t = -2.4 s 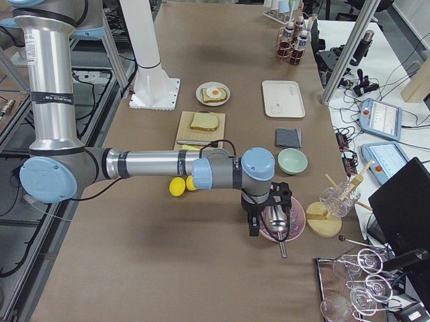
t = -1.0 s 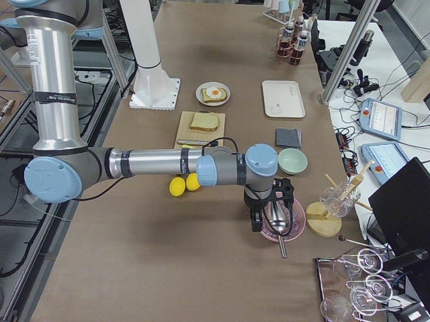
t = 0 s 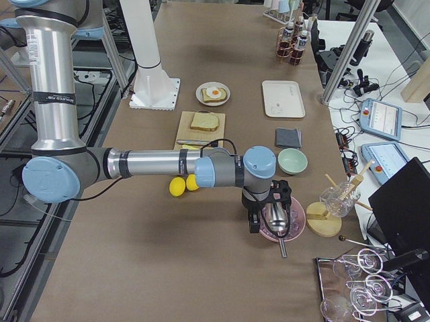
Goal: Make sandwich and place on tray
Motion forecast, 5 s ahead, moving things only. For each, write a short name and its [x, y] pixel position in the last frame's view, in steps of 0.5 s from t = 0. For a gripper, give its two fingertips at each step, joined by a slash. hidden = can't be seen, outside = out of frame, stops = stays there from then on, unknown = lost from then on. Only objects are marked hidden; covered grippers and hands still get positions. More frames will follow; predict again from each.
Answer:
robot's left gripper: outside outside outside outside outside outside outside outside/[252, 2] [247, 11]/[246, 16] [245, 21]/[245, 27] [243, 27]/[244, 32]
robot's right gripper: [250, 206]/[252, 229] [250, 206]/[252, 229] [251, 206]/[253, 229] [254, 201]/[256, 224] [254, 190]/[259, 213] [254, 170]/[260, 192] [254, 148]/[260, 168] [253, 142]/[261, 161] [247, 127]/[253, 146] [238, 112]/[239, 129] [221, 108]/[221, 124]

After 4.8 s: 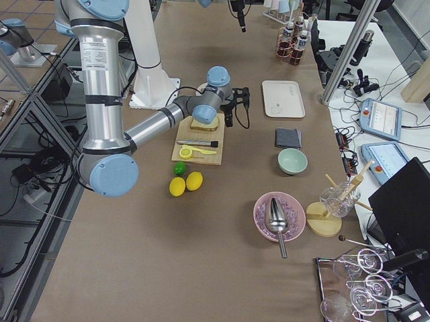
robot's right gripper: [230, 109]/[230, 125] [214, 108]/[213, 123] [205, 113]/[205, 127] [204, 116]/[204, 130] [204, 121]/[204, 129] [204, 125]/[204, 126] [204, 120]/[204, 122] [206, 118]/[206, 129] [209, 124]/[208, 133] [209, 124]/[209, 128] [208, 118]/[208, 121]

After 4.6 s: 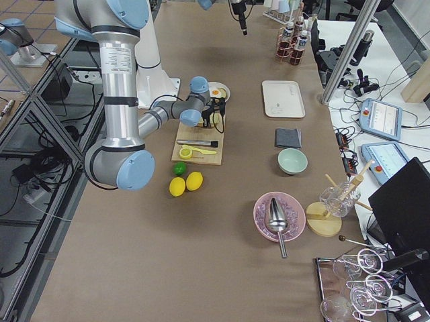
plain bread slice: [205, 121] [210, 114] [215, 106] [220, 98] [217, 95] [215, 91] stops
robot's left gripper: [245, 28]/[245, 34] [245, 29]/[245, 34] [245, 29]/[246, 35] [246, 30]/[247, 36] [247, 31]/[247, 37] [247, 31]/[248, 37] [247, 31]/[248, 37] [247, 32]/[248, 38] [236, 49]/[237, 54] [223, 67]/[223, 73] [222, 76]/[221, 80]
robot's right gripper: [208, 123]/[208, 126] [208, 118]/[208, 120] [212, 109]/[212, 110] [217, 97]/[217, 98] [216, 93]/[216, 94] [217, 93]/[217, 94] [218, 92]/[218, 98] [222, 82]/[221, 96] [234, 86]/[232, 100] [246, 116]/[246, 130] [246, 135]/[247, 151]

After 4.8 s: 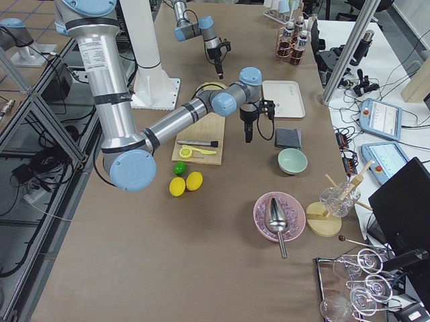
plain bread slice: [215, 91] [215, 91] [215, 91] [215, 91] [216, 91] [218, 89] [226, 81] [246, 81] [265, 81] [273, 84] [279, 88]
round white plate: [213, 94] [213, 94] [213, 94] [213, 94] [214, 93] [216, 91] [223, 85] [243, 84] [262, 84] [270, 88] [277, 92]
bread slice with fried egg: [214, 95] [214, 95] [214, 95] [214, 94] [215, 94] [217, 92] [225, 85] [244, 85] [263, 85] [271, 88] [277, 92]
robot's left gripper: [222, 73]/[221, 78] [221, 78]/[221, 81] [218, 80]/[218, 83] [216, 83]/[215, 85] [215, 84]/[215, 85] [217, 81]/[217, 81] [223, 75]/[223, 75] [233, 75]/[234, 75] [252, 78]/[253, 78] [266, 81]/[266, 82] [271, 85]/[271, 85]
robot's right gripper: [247, 127]/[248, 142] [244, 137]/[246, 153] [242, 143]/[244, 160] [243, 145]/[245, 162] [244, 145]/[246, 163] [246, 146]/[247, 163] [248, 146]/[249, 164] [249, 148]/[249, 166] [247, 152]/[249, 170] stops

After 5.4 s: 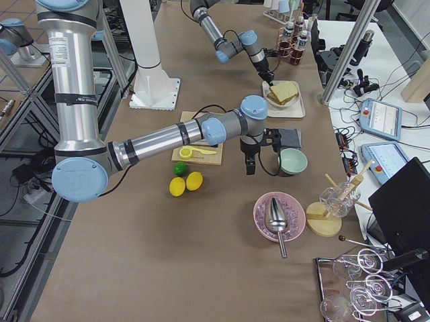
robot's left gripper: [271, 86]/[271, 86] [270, 87]/[271, 87] [270, 86]/[271, 87] [268, 80]/[274, 82] [265, 65]/[272, 67] [261, 35]/[265, 41] [259, 10]/[260, 17] outside/[255, 2] outside outside outside
robot's right gripper: [247, 155]/[249, 174] [246, 156]/[248, 175] [245, 157]/[246, 175] [245, 157]/[246, 175] [245, 157]/[247, 175] [241, 178]/[244, 198] [231, 204]/[233, 227] [226, 216]/[225, 240] [229, 213]/[229, 237] [232, 211]/[232, 235] [234, 209]/[235, 233]

